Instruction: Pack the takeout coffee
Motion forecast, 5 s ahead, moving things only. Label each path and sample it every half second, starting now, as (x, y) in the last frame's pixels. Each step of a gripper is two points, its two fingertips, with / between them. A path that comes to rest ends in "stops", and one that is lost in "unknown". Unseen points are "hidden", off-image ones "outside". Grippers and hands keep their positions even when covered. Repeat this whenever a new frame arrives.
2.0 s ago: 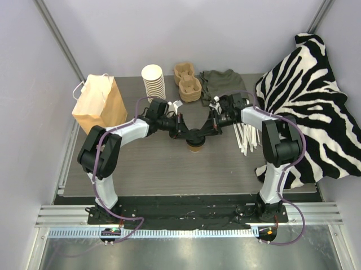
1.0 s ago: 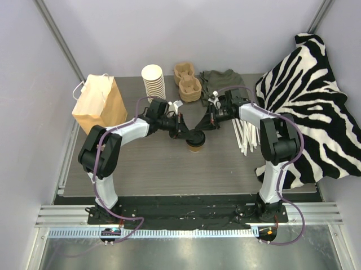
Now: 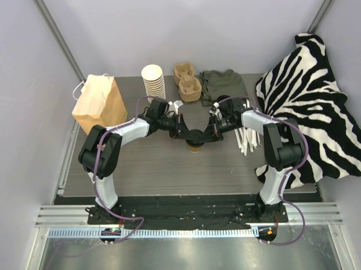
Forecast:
robot's left gripper: (193, 139)/(193, 138) (193, 139)/(193, 138) (193, 138)/(193, 138) (193, 138)/(194, 138) (195, 134)/(195, 134) (198, 134)/(198, 134) (195, 140)/(195, 140) (197, 136)/(198, 136) (195, 145)/(196, 144) (182, 130)/(190, 132) (166, 151)/(180, 160)
robot's right gripper: (199, 142)/(199, 142) (199, 127)/(199, 127) (195, 131)/(195, 131) (195, 129)/(195, 129) (196, 135)/(196, 135) (196, 137)/(196, 137) (196, 138)/(196, 138) (196, 137)/(196, 137) (196, 137)/(196, 137) (193, 119)/(194, 120) (201, 125)/(209, 128)

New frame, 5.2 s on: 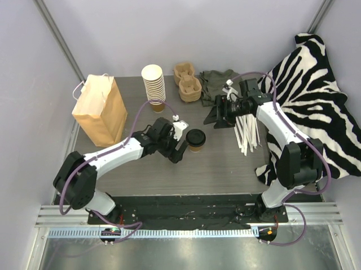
brown coffee cup with black lid: (196, 141) (197, 140) (207, 131) (217, 124) stops
stack of pulp cup carriers: (187, 83) (187, 83) (187, 83) (187, 83) (187, 83) (187, 83) (187, 83) (186, 84) (184, 89) (183, 95) (183, 98)
single pulp cup carrier: (187, 79) (187, 79) (187, 79) (187, 79) (187, 79) (187, 79) (187, 79) (186, 80) (184, 84) (183, 90) (182, 94)
robot's left gripper: (169, 148)/(182, 158) (185, 143)/(194, 152) (197, 135)/(205, 142) (209, 129)/(217, 135) (198, 129)/(209, 139) (178, 133)/(187, 145) (167, 141)/(177, 153) (165, 140)/(176, 151) (164, 139)/(175, 149) (162, 138)/(174, 148) (161, 136)/(173, 146)
robot's right gripper: (205, 123)/(215, 127) (218, 115)/(227, 120) (224, 115)/(233, 121) (226, 112)/(236, 117) (228, 87)/(238, 90) (199, 80)/(205, 81) (196, 83)/(203, 85) (193, 84)/(201, 86) (193, 93)/(195, 93) (190, 101)/(194, 101) (189, 90)/(196, 90)

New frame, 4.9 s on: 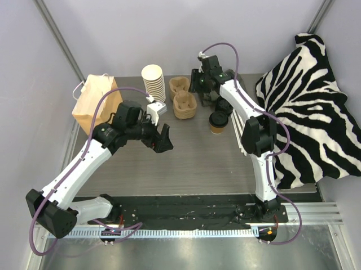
robot's left gripper: (161, 137)/(173, 146) (160, 136)/(173, 145) (161, 136)/(173, 145) (162, 136)/(174, 145) (163, 133)/(175, 141) (169, 101)/(179, 112) (181, 102)/(188, 114) (186, 100)/(190, 109) (187, 99)/(190, 105) (187, 99)/(189, 104) (188, 102)/(188, 103)
robot's right gripper: (189, 91)/(196, 92) (190, 91)/(196, 90) (191, 98)/(195, 98) (193, 97)/(193, 97) (193, 95)/(193, 95) (194, 93)/(194, 93) stops

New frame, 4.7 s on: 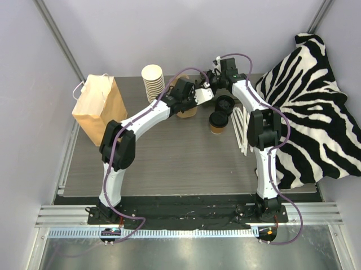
single pulp cup carrier: (184, 93) (184, 92) (184, 90) (184, 89) (184, 90) (184, 90) (184, 90) (184, 82) (183, 66) (176, 43) (169, 44)
robot's left gripper: (187, 100)/(189, 105) (188, 102)/(188, 102) (186, 94)/(186, 94) (186, 91)/(186, 91) (185, 93)/(185, 93) (185, 93)/(186, 93) (186, 93)/(186, 93) (185, 89)/(185, 89) (186, 74)/(186, 74) (179, 57)/(179, 57) (170, 63)/(171, 63)
robot's right gripper: (194, 92)/(194, 92) (193, 91)/(194, 92) (193, 86)/(197, 89) (195, 84)/(197, 86) (194, 86)/(199, 89) (203, 81)/(206, 85) (195, 93)/(197, 96) (196, 100)/(197, 101) (195, 100)/(196, 102) (194, 95)/(199, 98) (186, 115)/(190, 117)

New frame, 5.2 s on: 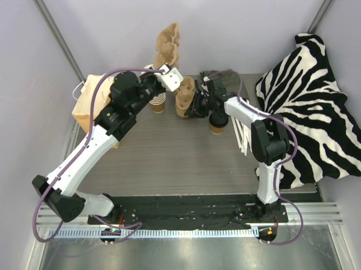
stack of pulp cup carriers: (185, 97) (184, 91) (183, 88) stops
single pulp cup carrier: (168, 48) (158, 84) (144, 132) (135, 152) (136, 157) stops
brown paper bag: (101, 110) (101, 110) (101, 110) (101, 110) (101, 110) (101, 110) (101, 110) (101, 110) (101, 110) (100, 100) (102, 72)
robot's left gripper: (167, 67)/(167, 67) (154, 97)/(154, 97) (134, 153)/(134, 153) (131, 167)/(131, 167) (133, 166)/(133, 167) (135, 152)/(135, 170) (89, 83)/(110, 88) (51, 105)/(74, 100) (63, 106)/(80, 104) (74, 100)/(74, 100) (62, 69)/(62, 69)
robot's right gripper: (186, 115)/(189, 116) (182, 108)/(186, 110) (180, 103)/(185, 106) (182, 104)/(187, 105) (183, 109)/(189, 111) (183, 110)/(191, 112) (190, 100)/(201, 102) (191, 99)/(202, 100) (191, 99)/(202, 100) (191, 99)/(202, 100) (208, 85)/(219, 87)

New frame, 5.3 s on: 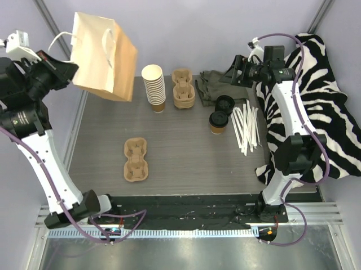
brown paper bag: (103, 58) (159, 104) (173, 120) (182, 130) (182, 130) (183, 129) (183, 131) (183, 138) (183, 140) stops
robot's left gripper: (77, 65)/(77, 65) (129, 106)/(129, 106) (156, 122)/(156, 122) (162, 129)/(162, 129) (161, 129)/(162, 129) (148, 132)/(164, 131) (117, 120)/(136, 125) (120, 135)/(133, 145) (126, 135)/(131, 144) (130, 137)/(133, 143) (131, 140)/(133, 144)
robot's right gripper: (219, 81)/(230, 83) (226, 75)/(239, 77) (218, 67)/(231, 62) (188, 92)/(198, 81) (187, 109)/(193, 101) (192, 103)/(192, 103) (193, 103)/(193, 103) (190, 111)/(190, 111) (187, 112)/(187, 112) stops

